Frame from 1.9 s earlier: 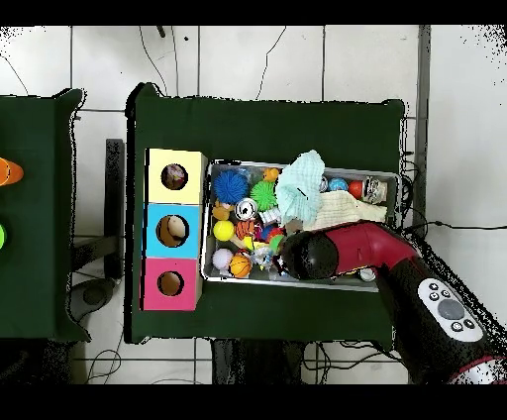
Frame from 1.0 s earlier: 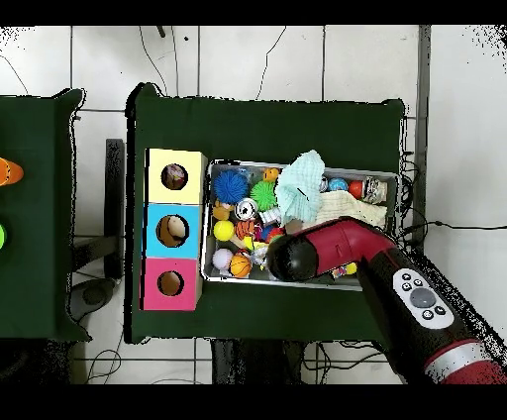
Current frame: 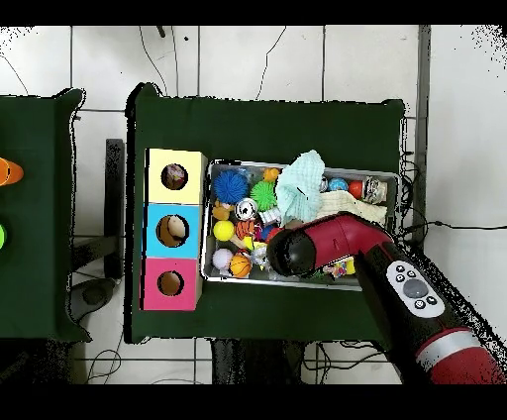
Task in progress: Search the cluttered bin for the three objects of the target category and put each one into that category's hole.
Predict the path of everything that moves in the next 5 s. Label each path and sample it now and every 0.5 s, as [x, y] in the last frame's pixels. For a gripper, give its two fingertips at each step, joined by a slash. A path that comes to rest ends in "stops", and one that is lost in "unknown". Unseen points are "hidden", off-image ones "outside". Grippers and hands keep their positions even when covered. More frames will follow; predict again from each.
dark multicolored patterned cloth: hidden hidden hidden hidden hidden [257, 195] [225, 175] [177, 171] [168, 176] [174, 179] [182, 178]
gripper: [284, 262]/[292, 250] [284, 262]/[288, 255] [288, 257]/[288, 257] [296, 256]/[296, 256] [299, 249]/[299, 249] [267, 227]/[267, 227] [217, 177]/[217, 177] [162, 176]/[162, 176] [156, 185]/[156, 185] [167, 189]/[167, 189] [176, 185]/[176, 185]

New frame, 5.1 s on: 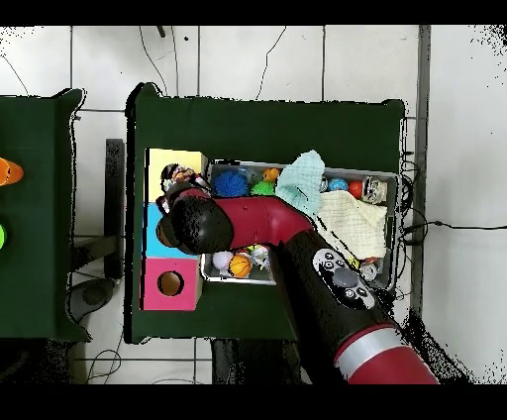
gripper: [177, 184]/[177, 184] [176, 184]/[176, 184] [175, 189]/[175, 189] [171, 184]/[171, 184] [170, 180]/[170, 180] [173, 179]/[173, 179] [173, 180]/[173, 180] [169, 180]/[181, 173] [169, 180]/[181, 173] [175, 183]/[175, 183] [173, 182]/[179, 179]

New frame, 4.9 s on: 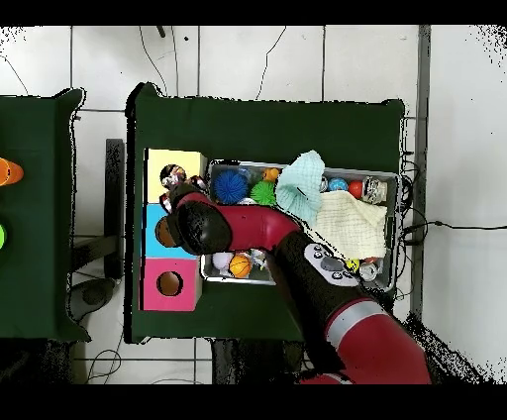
gripper: [174, 182]/[178, 180] [168, 183]/[181, 174] [168, 185]/[181, 176] [167, 189]/[180, 179] [172, 191]/[186, 181] [203, 204]/[217, 194] [263, 215]/[277, 206] [316, 230]/[330, 221] [348, 232]/[362, 223] stops

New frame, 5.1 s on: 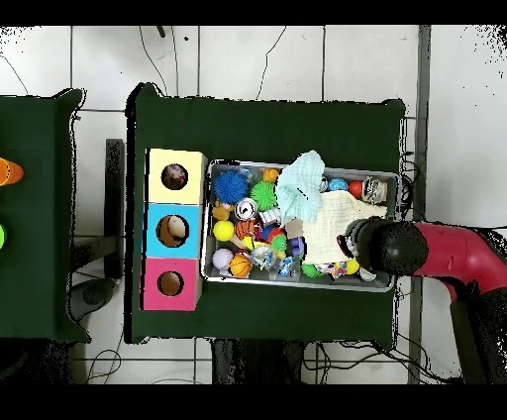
white cloth with colorful polka dots: [334, 267] [334, 267] [334, 267] [334, 267] [334, 267] hidden hidden hidden [333, 265] [332, 261] [318, 239]
gripper: [347, 236]/[361, 227] [343, 245]/[356, 236] [334, 259]/[346, 250] [325, 272]/[336, 263] [325, 274]/[336, 265] [327, 276]/[338, 267] [328, 277]/[339, 267] [332, 269]/[332, 268] [334, 265]/[334, 265] [335, 262]/[335, 262] [322, 252]/[322, 252]

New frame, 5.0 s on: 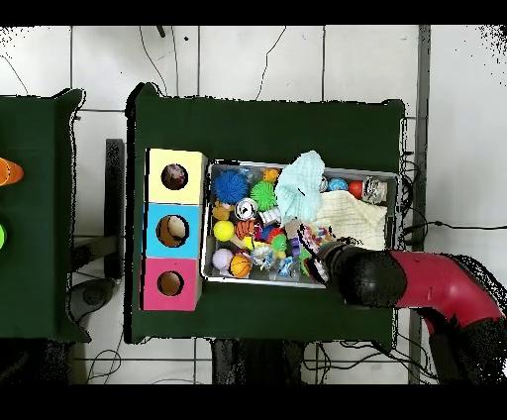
white cloth with colorful polka dots: [318, 239] [299, 221] [266, 209] [219, 196] [165, 179] [143, 164] [170, 155] [189, 160] [187, 164] [177, 167] [176, 164]
gripper: [324, 253]/[324, 253] [308, 238]/[308, 238] [281, 225]/[281, 225] [234, 214]/[234, 214] [165, 198]/[165, 198] [144, 182]/[144, 182] [173, 171]/[173, 171] [190, 173]/[190, 173] [188, 184]/[188, 184] [178, 192]/[178, 192] [170, 190]/[170, 190]

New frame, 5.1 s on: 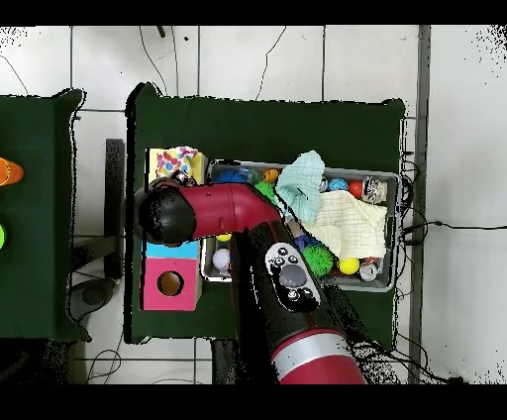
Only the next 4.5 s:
white cloth with colorful polka dots: [176, 163] [173, 153] [179, 145] [185, 145] [187, 146] [186, 147] [181, 153] [177, 162] [175, 163] [172, 160]
gripper: [169, 185]/[169, 185] [169, 176]/[169, 176] [179, 169]/[179, 169] [189, 168]/[189, 168] [189, 167]/[189, 167] [188, 167]/[188, 167] [181, 179]/[181, 179] [173, 191]/[173, 191] stops

